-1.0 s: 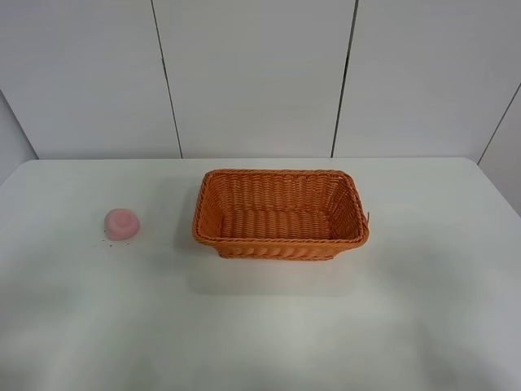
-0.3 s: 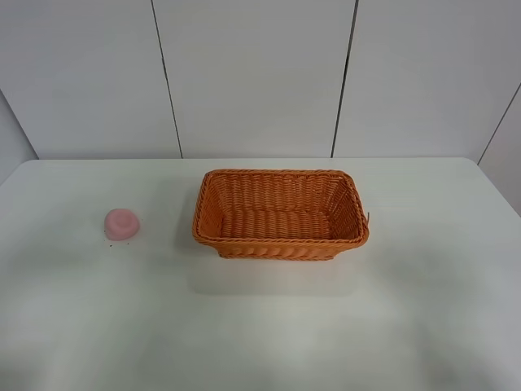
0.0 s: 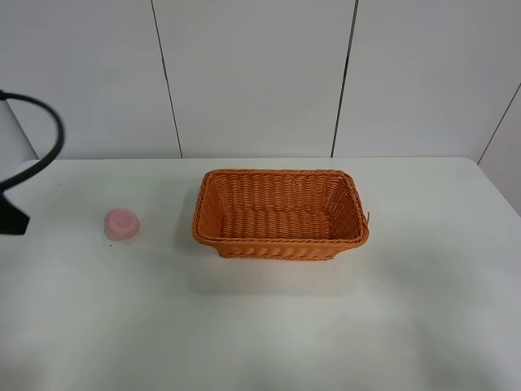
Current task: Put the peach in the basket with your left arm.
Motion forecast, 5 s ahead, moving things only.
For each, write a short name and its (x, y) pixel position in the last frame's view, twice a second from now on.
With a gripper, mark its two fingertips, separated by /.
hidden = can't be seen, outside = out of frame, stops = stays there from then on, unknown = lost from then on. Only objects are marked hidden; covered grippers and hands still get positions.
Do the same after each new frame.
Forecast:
pink peach: (122, 224) (122, 224) (122, 224) (119, 223) (105, 177) (141, 169) (204, 192) (266, 214) (269, 221) stops
black gripper: outside (64, 183)/(109, 187) (98, 208)/(131, 211) (107, 218)/(123, 223) (98, 176)/(107, 182) (135, 169)/(144, 175) (198, 191)/(207, 198) (262, 214)/(270, 221) (257, 206)/(289, 219) (225, 157)/(264, 168) (139, 140)/(178, 144)

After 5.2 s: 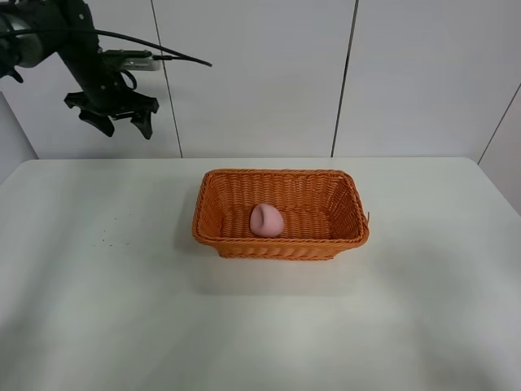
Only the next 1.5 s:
black gripper: (110, 136)/(148, 138) (79, 139)/(121, 139) outside outside

